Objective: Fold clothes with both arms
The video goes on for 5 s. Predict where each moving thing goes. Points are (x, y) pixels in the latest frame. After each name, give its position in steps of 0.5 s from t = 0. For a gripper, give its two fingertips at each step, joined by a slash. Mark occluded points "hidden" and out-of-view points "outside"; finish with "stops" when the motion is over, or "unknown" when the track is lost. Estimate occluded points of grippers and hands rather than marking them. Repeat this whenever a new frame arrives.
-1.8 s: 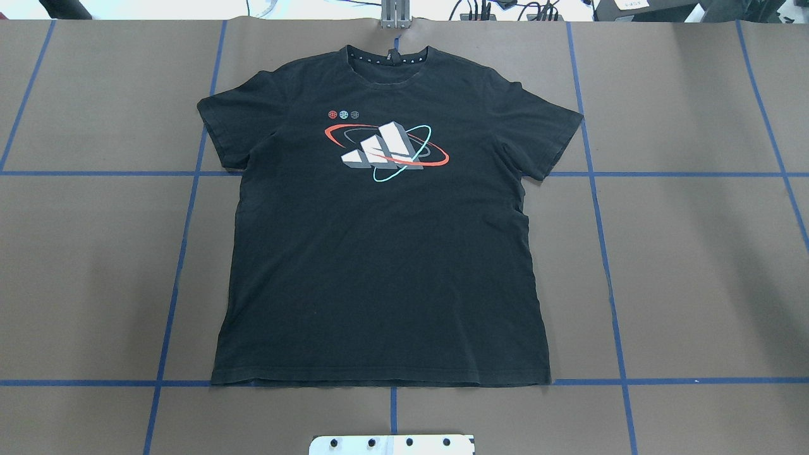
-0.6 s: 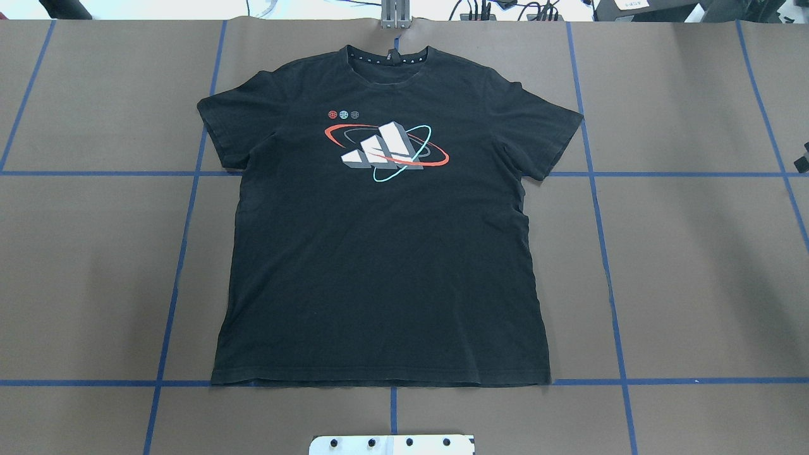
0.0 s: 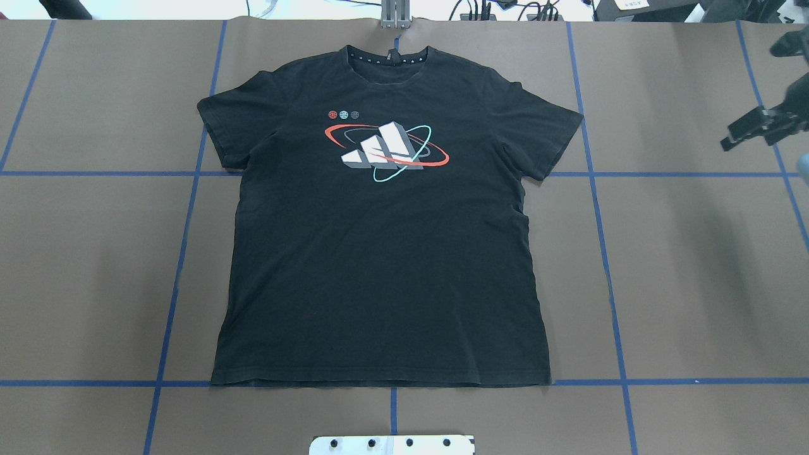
robot's right gripper: (724, 146)/(765, 141) (645, 131)/(683, 131) (593, 126)/(631, 124) (574, 110)/(613, 113) (573, 106)/(612, 111) (571, 115)/(605, 119) (572, 118)/(594, 121) (571, 117)/(592, 119) (568, 115)/(589, 117) (571, 118)/(589, 119) (579, 116)/(581, 117)

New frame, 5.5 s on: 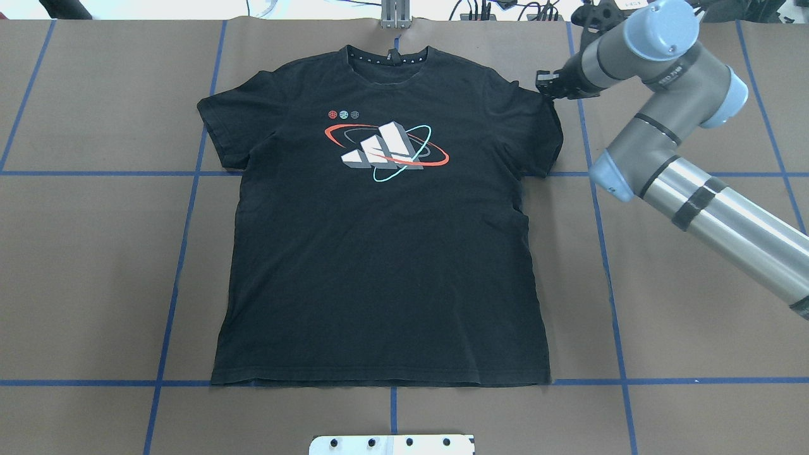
robot's left gripper: outside outside outside outside/(31, 96) (126, 97)/(168, 105) (161, 105)/(197, 114) (165, 100)/(195, 107) (177, 88)/(197, 93) (187, 94)/(205, 99) (192, 99)/(208, 103) (196, 101)/(212, 104)
robot's right gripper: (542, 99)/(542, 99) (471, 103)/(472, 103) (449, 101)/(450, 101) (441, 102)/(444, 103) (402, 87)/(441, 101) (432, 114)/(474, 128) (457, 129)/(499, 143) (460, 130)/(501, 144) stops

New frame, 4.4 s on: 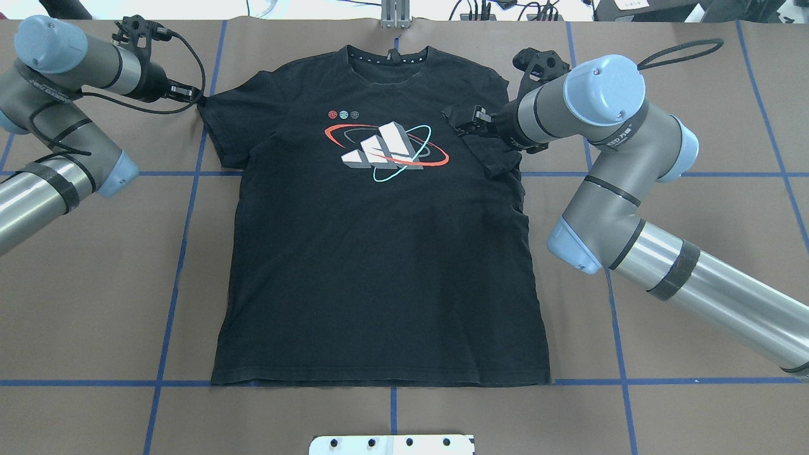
robot's left gripper: (191, 99)/(207, 103) (196, 101)/(212, 104) (200, 101)/(212, 104) (200, 102)/(212, 105) (208, 103)/(209, 103) (234, 86)/(234, 86) (285, 78)/(285, 77) (311, 83)/(312, 83) (304, 82)/(328, 77) (284, 94)/(316, 86) (274, 99)/(308, 91)
robot's right gripper: (462, 133)/(503, 146) (462, 135)/(503, 149) (462, 135)/(503, 149) (461, 134)/(503, 147) (461, 132)/(502, 146) (463, 128)/(504, 142) (465, 128)/(506, 142) (465, 128)/(506, 142) (464, 129)/(506, 143) (468, 174)/(510, 192) (509, 258)/(550, 286)

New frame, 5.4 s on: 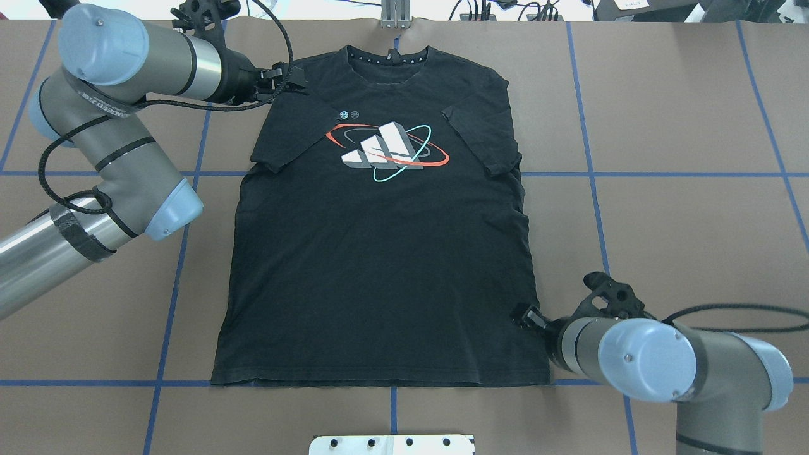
robot's left gripper: (274, 97)/(308, 89) (280, 101)/(315, 95) (282, 108)/(317, 101) (282, 109)/(317, 103) (279, 107)/(313, 101) (277, 108)/(311, 101) (276, 108)/(310, 102) (277, 107)/(311, 101) (241, 145)/(274, 140) (199, 251)/(236, 243) (206, 305)/(247, 292)
robot's right gripper: (522, 322)/(560, 352) (530, 368)/(567, 395) (535, 378)/(562, 397) (540, 379)/(562, 395) (540, 380)/(561, 395) (541, 382)/(561, 396) (546, 387)/(552, 391) (547, 379)/(547, 379) (543, 382)/(543, 382) (537, 393)/(537, 393) (540, 384)/(542, 386)

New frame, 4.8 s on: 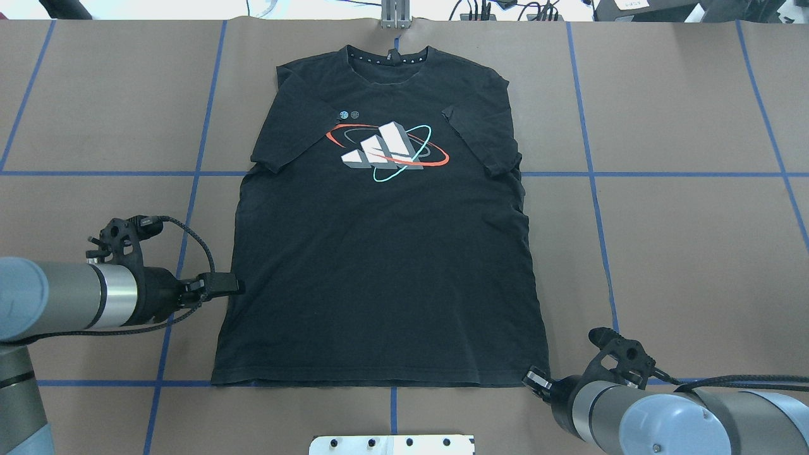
robot's left gripper: (204, 297)/(244, 285) (209, 309)/(249, 296) (209, 311)/(250, 298) (210, 312)/(251, 299) (211, 313)/(252, 300) (228, 343)/(268, 326) (214, 359)/(257, 344) (204, 366)/(244, 352) (207, 382)/(243, 370) (207, 384)/(236, 374) (216, 381)/(227, 377)
robot's right gripper: (539, 389)/(539, 389) (539, 370)/(554, 381) (533, 363)/(570, 388) (534, 365)/(563, 385) (546, 372)/(547, 373) stops

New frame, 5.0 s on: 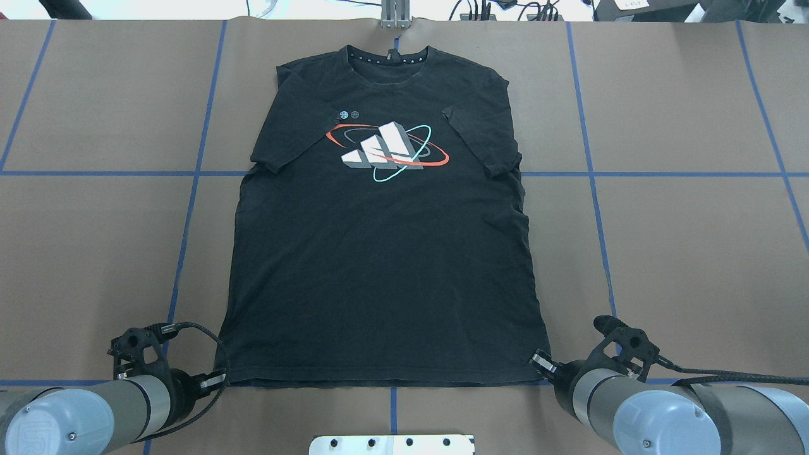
black printed T-shirt: (383, 224) (381, 231) (380, 237) (380, 228) (381, 200) (382, 160) (381, 155) (379, 151) (378, 148) stops
robot's left gripper: (216, 381)/(227, 377) (219, 391)/(220, 391) (215, 407)/(216, 406) (236, 360)/(237, 360) (234, 238)/(235, 238) (220, 156)/(220, 155) (215, 131)/(216, 131) (224, 112)/(225, 112) (230, 95)/(231, 95) (236, 89)/(237, 88) (239, 87)/(241, 86)
robot's right gripper: (546, 368)/(547, 369) (548, 362)/(549, 362) (558, 369)/(559, 369) (546, 338)/(547, 339) (531, 238)/(532, 239) (550, 164)/(551, 164) (546, 122)/(547, 122) (530, 96)/(531, 97) (524, 91)/(525, 91) stops

